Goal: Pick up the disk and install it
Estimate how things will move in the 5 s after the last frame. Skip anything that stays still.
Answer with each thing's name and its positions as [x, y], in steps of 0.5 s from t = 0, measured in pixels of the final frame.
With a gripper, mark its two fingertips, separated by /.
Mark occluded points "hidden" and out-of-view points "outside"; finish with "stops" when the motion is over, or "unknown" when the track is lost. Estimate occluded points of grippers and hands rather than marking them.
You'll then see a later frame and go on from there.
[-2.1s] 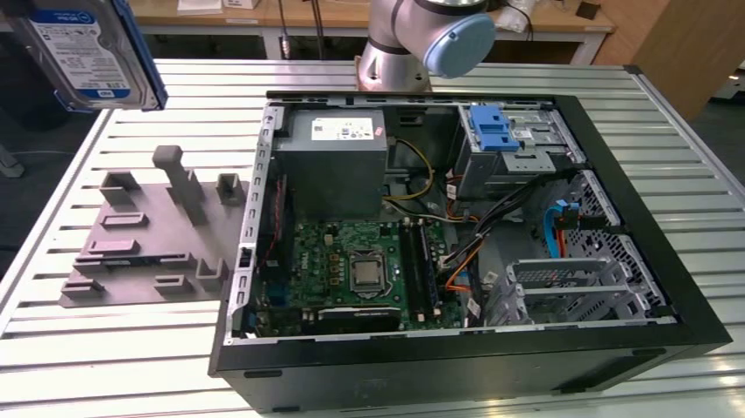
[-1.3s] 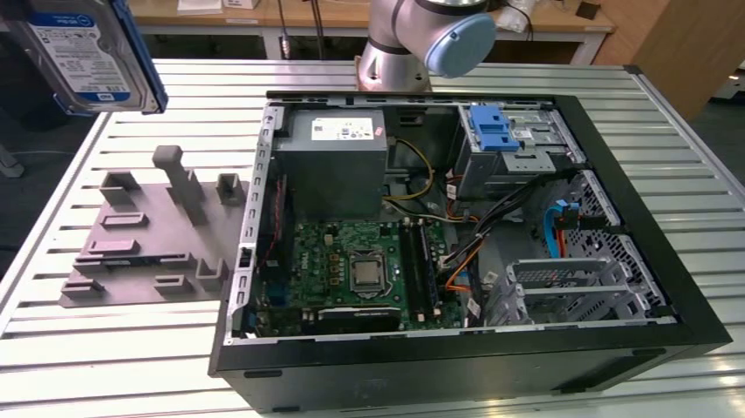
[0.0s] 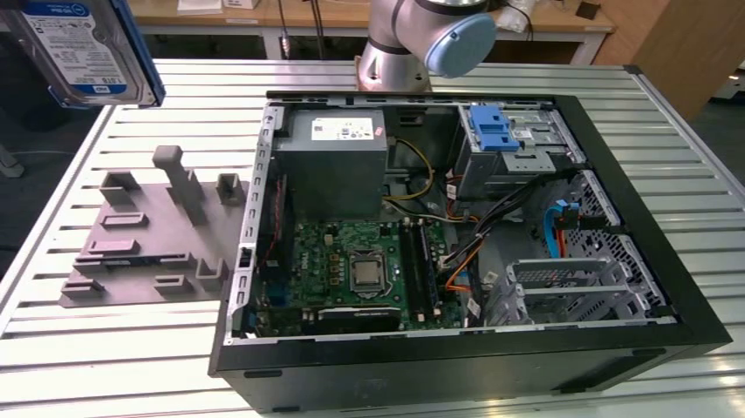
hard disk in blue caddy: [85, 45] [87, 45] [90, 45] [92, 45] [94, 45] [95, 45] stops
gripper: [21, 1]/[7, 15] [21, 0]/[7, 14] [25, 1]/[10, 14] [28, 1]/[14, 14] [31, 1]/[17, 14] [33, 1]/[19, 15] stops

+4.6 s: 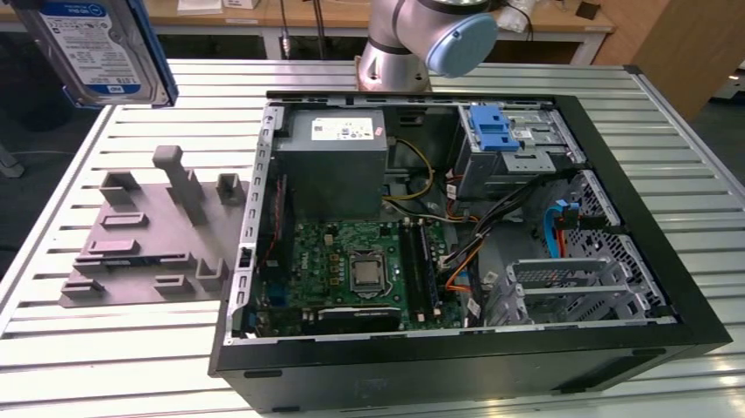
hard disk in blue caddy: [101, 45] [100, 47] [100, 48] [105, 49] [110, 50] [114, 50] [118, 50] [122, 50] [127, 50] [131, 50] [134, 50]
gripper: [38, 1]/[24, 15] [37, 3]/[23, 17] [36, 5]/[22, 19] [42, 5]/[28, 19] [48, 5]/[34, 19] [53, 5]/[40, 19] [57, 5]/[44, 19] [62, 5]/[49, 19] [67, 5]/[54, 19] [71, 5]/[58, 19] [75, 5]/[63, 19]

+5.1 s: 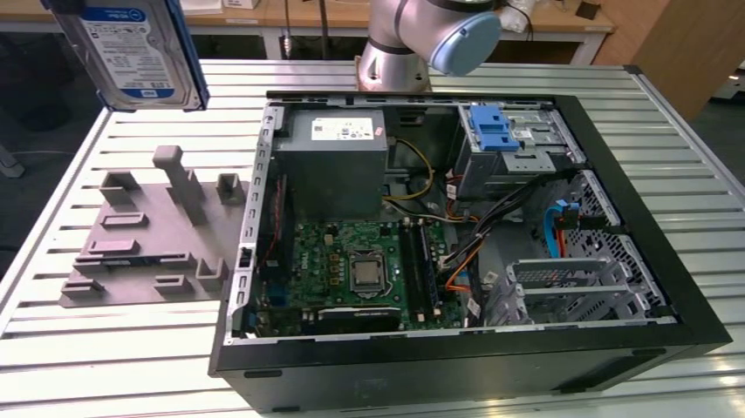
hard disk in blue caddy: [135, 50] [140, 50] [145, 50] [148, 50] [152, 50] [156, 50] [160, 50] [164, 50] [168, 50] [171, 50] [175, 50]
gripper: [76, 5]/[64, 19] [80, 5]/[69, 19] [85, 5]/[73, 19] [89, 5]/[78, 19] [94, 5]/[83, 19] [98, 5]/[87, 19] [103, 5]/[92, 19] [107, 5]/[96, 19] [111, 5]/[100, 19] [115, 5]/[104, 19] [118, 6]/[108, 19]

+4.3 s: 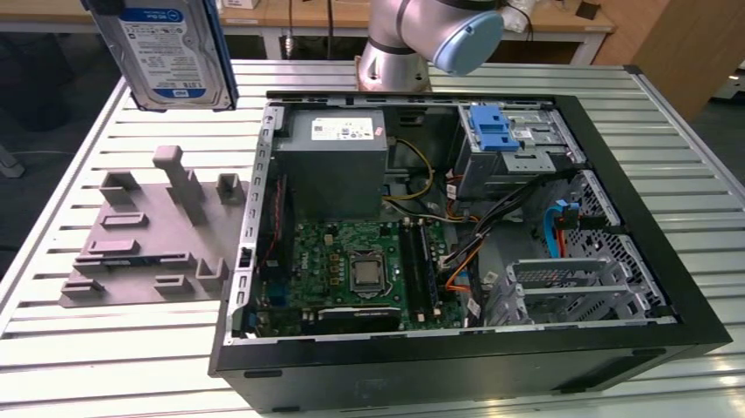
hard disk in blue caddy: [170, 50] [174, 50] [177, 50] [181, 50] [185, 50] [190, 50] [195, 50] [199, 50] [202, 50] stops
gripper: [113, 5]/[103, 19] [117, 6]/[106, 19] [121, 6]/[111, 19] [125, 6]/[115, 19] [130, 6]/[120, 20] [137, 6]/[128, 20] [142, 6]/[133, 20] [145, 6]/[137, 20] [148, 6]/[139, 20] [152, 6]/[143, 20] [155, 6]/[147, 20]

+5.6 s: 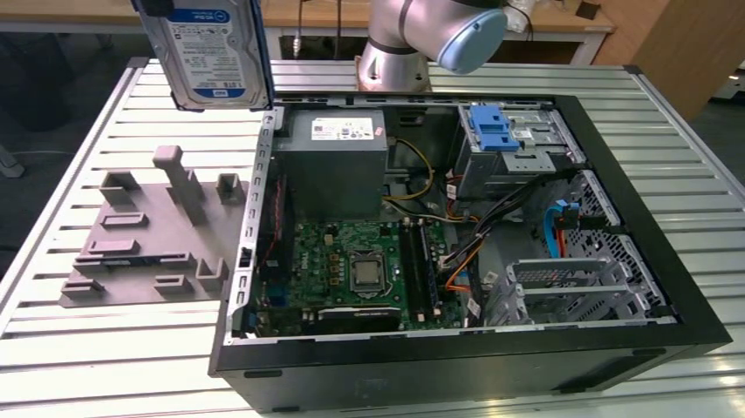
hard disk in blue caddy: [212, 50] [214, 50] [218, 50] [222, 50] [228, 51] [230, 52] [232, 55] [234, 58] [238, 60] [245, 60] [248, 62]
gripper: [160, 6]/[152, 20] [162, 6]/[154, 20] [166, 6]/[158, 20] [172, 6]/[164, 20] [179, 6]/[171, 20] [181, 7]/[174, 20] [180, 10]/[173, 24] [180, 14]/[172, 28] [185, 15]/[178, 29] [194, 15]/[187, 30] [198, 17]/[191, 32]

